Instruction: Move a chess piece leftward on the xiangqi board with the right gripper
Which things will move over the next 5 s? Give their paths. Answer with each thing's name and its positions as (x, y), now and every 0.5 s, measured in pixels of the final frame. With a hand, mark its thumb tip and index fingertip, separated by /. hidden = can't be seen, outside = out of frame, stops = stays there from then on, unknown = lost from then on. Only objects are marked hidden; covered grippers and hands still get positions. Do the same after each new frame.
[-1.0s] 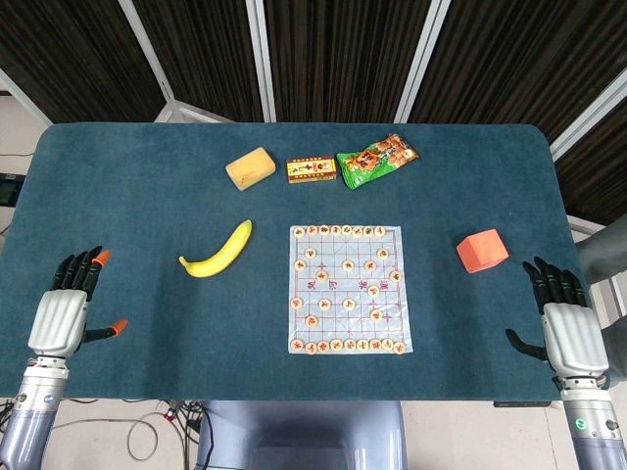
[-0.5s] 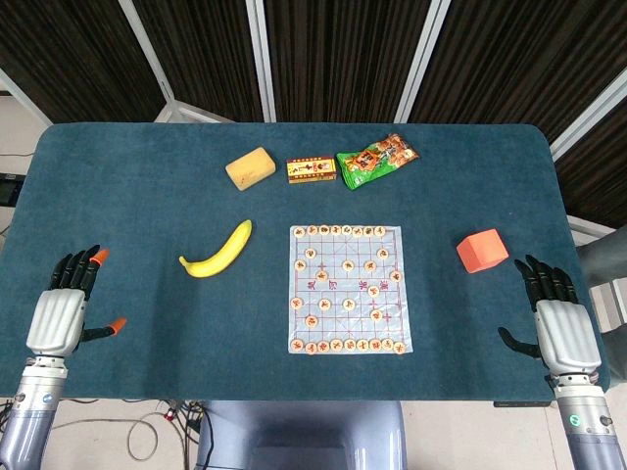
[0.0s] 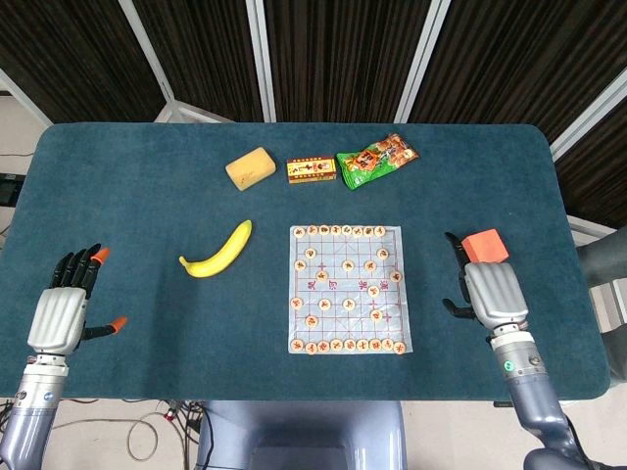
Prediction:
round wooden xiangqi piece with red character: (376, 315) (376, 315) (376, 315) (376, 315) (376, 315) (376, 315) (376, 315) (377, 316) (374, 316) (362, 318) (353, 320)
right robot hand: (444, 301)/(447, 233) (397, 315)/(392, 277) (385, 322)/(382, 294) (382, 325)/(380, 298) (378, 326)/(376, 300) (375, 325)/(375, 302) (374, 324)/(374, 306) (374, 324)/(375, 309) (372, 324)/(373, 308) (360, 325)/(361, 311) (351, 327)/(352, 313)

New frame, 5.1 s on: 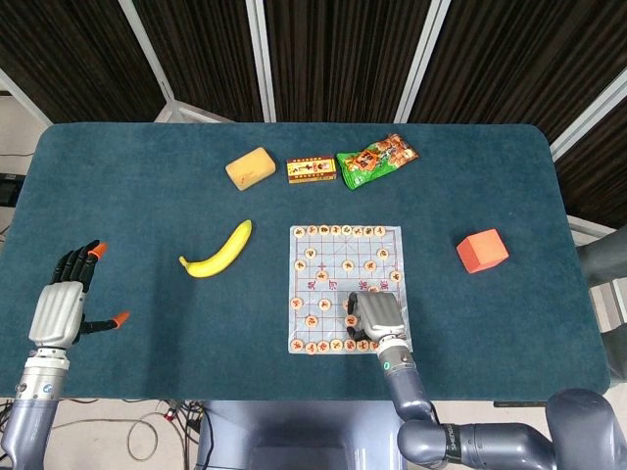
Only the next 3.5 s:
right robot hand: (349, 328)/(350, 313) (346, 327)/(347, 312) (345, 325)/(346, 310) (347, 324)/(348, 309) (346, 323)/(347, 308) (348, 321)/(348, 305) (348, 321)/(346, 295) (347, 312)/(346, 270)

